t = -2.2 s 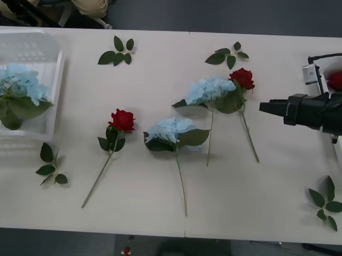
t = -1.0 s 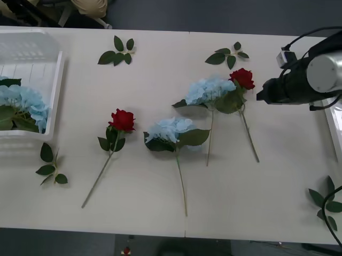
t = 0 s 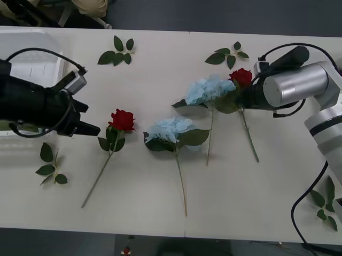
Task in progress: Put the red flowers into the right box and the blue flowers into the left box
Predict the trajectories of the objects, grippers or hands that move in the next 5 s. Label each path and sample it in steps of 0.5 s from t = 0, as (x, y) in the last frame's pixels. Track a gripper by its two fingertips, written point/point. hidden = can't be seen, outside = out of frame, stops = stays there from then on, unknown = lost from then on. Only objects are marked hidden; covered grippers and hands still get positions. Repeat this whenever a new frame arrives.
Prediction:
red rose: (243, 102) (243, 103) (240, 102) (243, 102) (247, 102) (261, 95) (302, 81) (338, 77) hidden hidden hidden
red rose: (113, 145) (113, 145) (113, 145) (113, 145) (113, 145) (112, 146) (112, 146) (111, 144) (121, 118) (146, 61) (170, 38)
robot's left gripper: (97, 130)/(87, 110) (117, 154)/(103, 134) (117, 164)/(104, 141) (126, 163)/(113, 141) (122, 164)/(108, 142) (122, 167)/(110, 144) (120, 163)/(111, 146) (113, 153)/(113, 153) (104, 127)/(104, 127) (140, 77)/(139, 77) (177, 51)/(176, 51)
robot's right gripper: (239, 101)/(260, 102) (241, 104)/(260, 105) (237, 106)/(256, 107) (242, 104)/(250, 104) (245, 105)/(245, 105) (256, 96)/(256, 96) (305, 79)/(305, 79) outside outside outside outside

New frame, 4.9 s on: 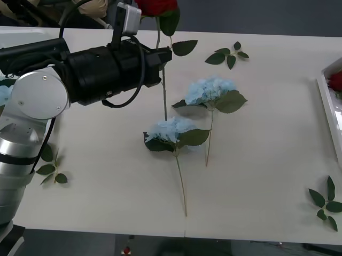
red rose: (163, 36) (197, 47) (221, 51) (236, 45) stops
robot's left gripper: (168, 53)/(168, 52) (198, 62)/(198, 62) (221, 74)/(221, 74) (238, 64)/(237, 63) (242, 59)/(242, 59) stops
robot's right gripper: outside outside outside (340, 93)/outside (321, 101)/(334, 90) (289, 118)/(294, 107) (263, 126)/(265, 113) (251, 126)/(251, 110) (229, 129)/(226, 113) (206, 128)/(206, 115) (202, 119)/(202, 119)

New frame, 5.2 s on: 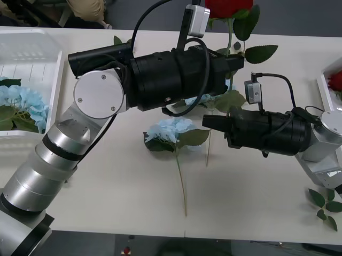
red rose: (237, 42) (235, 32) (236, 34) (251, 37) (289, 42) (326, 47) hidden hidden hidden hidden hidden
robot's left gripper: (242, 59)/(242, 59) (241, 47)/(240, 47) (253, 50)/(228, 44) (245, 56)/(218, 48) (164, 73)/(152, 62) (156, 134)/(138, 127) (182, 159)/(154, 152) (193, 169)/(165, 162) (197, 166)/(170, 157) (193, 169)/(168, 157) (190, 168)/(171, 158)
robot's right gripper: (202, 119)/(202, 119) (200, 112)/(200, 112) (200, 112)/(201, 112) (208, 115)/(208, 114) (255, 120)/(255, 120) (316, 107)/(316, 107) outside outside outside outside outside

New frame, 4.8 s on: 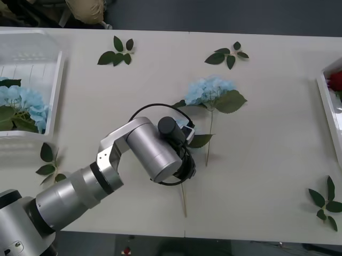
blue hydrangea: (179, 148) (178, 147) (159, 132) (81, 88) (9, 68) (16, 67) (20, 67) (19, 67) (23, 68) (25, 68) (26, 68)
robot's left gripper: (193, 172)/(168, 159) (182, 164)/(176, 161) (158, 146)/(157, 146) (45, 94)/(45, 94) outside outside outside outside (7, 87)/outside (26, 85)/outside (20, 63)/outside
robot's right gripper: outside outside (334, 122)/outside (297, 116)/(319, 115) (259, 114)/(281, 112) (229, 106)/(252, 103) (211, 110)/(236, 107) (200, 116)/(225, 113) (199, 118)/(223, 116) (199, 120)/(222, 119) (201, 119)/(213, 119)

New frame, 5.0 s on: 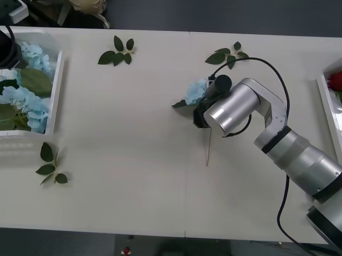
blue hydrangea: (212, 105) (211, 105) (208, 107) (222, 87) (256, 76) (283, 61) (253, 64) (222, 67) (206, 63) (199, 66) (194, 62)
robot's left gripper: (20, 63)/outside (93, 103)/(65, 87) (136, 130)/(115, 107) (136, 134)/(122, 109) (161, 133)/(150, 105) (165, 136)/(156, 112) (174, 121)/(164, 105) (211, 126)/(196, 109) (220, 132)/(207, 116) (211, 125)/(211, 125) (212, 125)/(212, 125)
robot's right gripper: (201, 119)/(213, 119) (208, 120)/(209, 120) (207, 122)/(207, 122) (221, 104)/(222, 104) (255, 98)/(255, 98) (272, 87)/(272, 87) (253, 92)/(253, 92) (207, 93)/(207, 93) (193, 82)/(193, 82) (188, 87)/(188, 87) (188, 88)/(189, 86)

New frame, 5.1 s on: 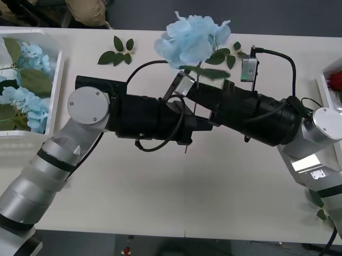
blue hydrangea: (193, 61) (182, 55) (81, 48) (25, 53) (18, 71) (11, 88) (10, 90) (15, 88) stops
blue hydrangea: (20, 107) (20, 107) (20, 107) (20, 109) (19, 112) stops
white plastic basket: (30, 84) (30, 84) (30, 84) (30, 86) (29, 89) stops
robot's left gripper: (212, 125)/(212, 124) (200, 121)/(200, 121) (106, 113)/(106, 113) outside outside outside outside outside (42, 54)/(28, 43) (110, 103)/(97, 84) (131, 138)/(122, 110)
robot's right gripper: (187, 89)/(189, 85) (190, 89)/(197, 76) (213, 93)/(218, 77) (244, 124)/(242, 105) (244, 145)/(240, 124) (214, 154)/(211, 130) (203, 152)/(204, 129) (202, 150)/(203, 127) stops

